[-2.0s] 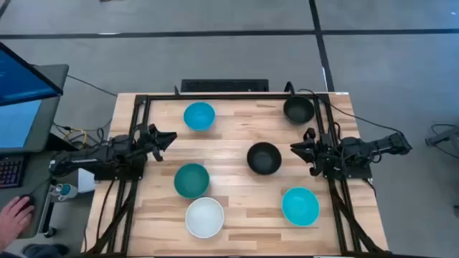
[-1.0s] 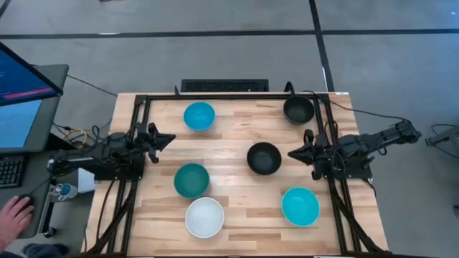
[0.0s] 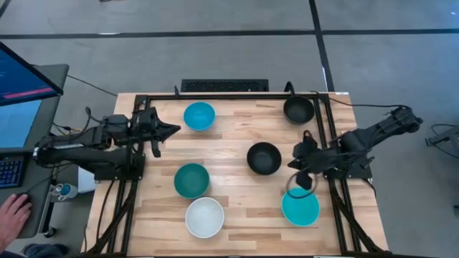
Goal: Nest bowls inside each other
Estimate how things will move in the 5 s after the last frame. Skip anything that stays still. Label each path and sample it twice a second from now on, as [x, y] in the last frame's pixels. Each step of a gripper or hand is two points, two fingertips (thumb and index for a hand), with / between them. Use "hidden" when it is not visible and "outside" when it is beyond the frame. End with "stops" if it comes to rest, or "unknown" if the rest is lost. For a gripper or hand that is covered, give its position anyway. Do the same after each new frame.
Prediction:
black bowl: [264, 158] [264, 158] [264, 158] [262, 160] [260, 160] [258, 160] [259, 159] [258, 159] [255, 157] [242, 166] [248, 179]
human hand: [14, 195]/[27, 195] [12, 196]/[22, 196] [0, 202]/[7, 199] [8, 201]/[19, 201] stops
robot's right gripper: [288, 165]/[288, 164] [279, 159]/[281, 157] [277, 151]/[280, 147] [270, 155]/[273, 151] [266, 151]/[267, 151] [266, 151]/[268, 148] [262, 141]/[265, 137] [262, 147]/[264, 143] [262, 149]/[264, 144] [260, 145]/[262, 140] [261, 161]/[262, 157]

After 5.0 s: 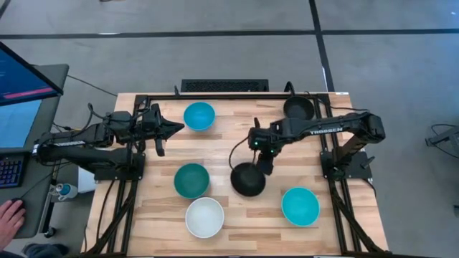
black bowl: [248, 179] [249, 173] [251, 167] stops
robot's right gripper: [261, 161]/[262, 157] [261, 166]/[263, 161] [259, 165]/[260, 160] [259, 151]/[261, 146] [259, 155]/[260, 150] [255, 150]/[258, 145] [254, 148]/[256, 143] [253, 154]/[255, 148] [253, 151]/[255, 146] [252, 153]/[254, 148] [252, 156]/[254, 151]

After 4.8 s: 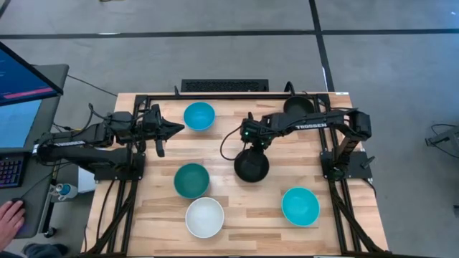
black bowl: [252, 166] [250, 172] [248, 177] [247, 181] [247, 183] [247, 183] [247, 183] [247, 183] [238, 180] [224, 175] [208, 172]
robot's left gripper: [185, 126]/[185, 126] [185, 126]/[185, 126] [185, 127]/[185, 127] [185, 127]/[185, 127] [185, 127]/[185, 127] [185, 127]/[185, 127] [185, 127]/[185, 127] [185, 127]/[185, 127] [185, 127]/[185, 127] [176, 112]/[176, 112] [165, 135]/[165, 135]
robot's right gripper: [252, 154]/[254, 149] [250, 157]/[251, 152] [246, 156]/[247, 151] [249, 163]/[250, 158] [249, 164]/[249, 158] [249, 168]/[249, 162] [248, 169]/[248, 164] [245, 170]/[245, 164] [242, 170]/[242, 169] [216, 156]/[216, 156] [209, 157]/[209, 157]

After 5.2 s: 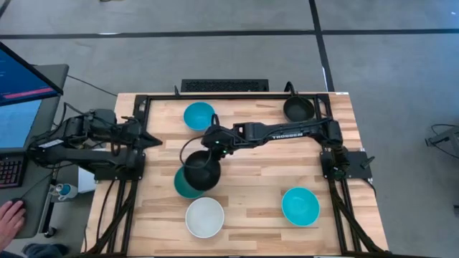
black bowl: [202, 171] [201, 175] [201, 180] [214, 180] [223, 177] [224, 181] [223, 182] [223, 182] [225, 183] stops
robot's right gripper: [204, 157]/[204, 156] [198, 163]/[198, 163] [202, 167]/[202, 166] [221, 166]/[221, 166] [229, 162]/[229, 161] [223, 168]/[223, 166] [225, 169]/[225, 164] stops

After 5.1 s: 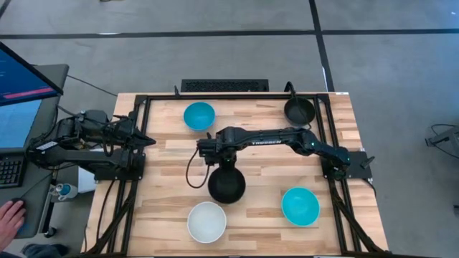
robot's left gripper: [157, 142]/[157, 142] [157, 142]/[157, 142] [157, 133]/[157, 133] [173, 132]/[173, 132] [202, 125]/[202, 125] [207, 125]/[208, 127] [202, 123]/[203, 128] [204, 127]/[205, 131] [203, 124]/[204, 129] [204, 127]/[205, 130] [205, 135]/[205, 135]
robot's right gripper: [226, 170]/[226, 168] [222, 175]/[222, 168] [221, 180]/[222, 171] [217, 153]/[216, 146] [229, 134]/[230, 128] [227, 130]/[227, 125] [217, 133]/[217, 128] [213, 126]/[214, 121] [210, 123]/[212, 118] [209, 123]/[212, 118] [215, 128]/[217, 123]

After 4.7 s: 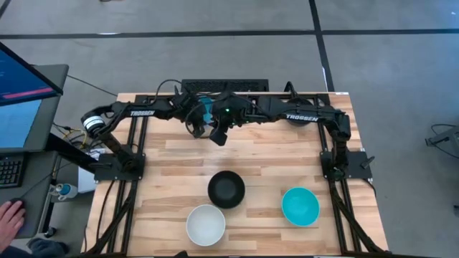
blue bowl: [203, 111] [201, 127] [198, 135] [215, 154] [228, 170] [229, 179] [225, 185] stops
robot's left gripper: [207, 125]/[207, 125] [204, 142]/[204, 142] [199, 153]/[199, 153] [214, 176]/[214, 176] [230, 189]/[230, 189] [236, 199]/[236, 199] [230, 204]/[230, 204] [232, 203]/[232, 204] [236, 195]/[237, 199] [236, 199]/[238, 203] [235, 200]/[236, 204]
robot's right gripper: [210, 125]/[212, 119] [218, 128]/[220, 123] [228, 129]/[229, 124] [233, 154]/[234, 148] [258, 166]/[258, 161] [262, 168]/[262, 163] stops

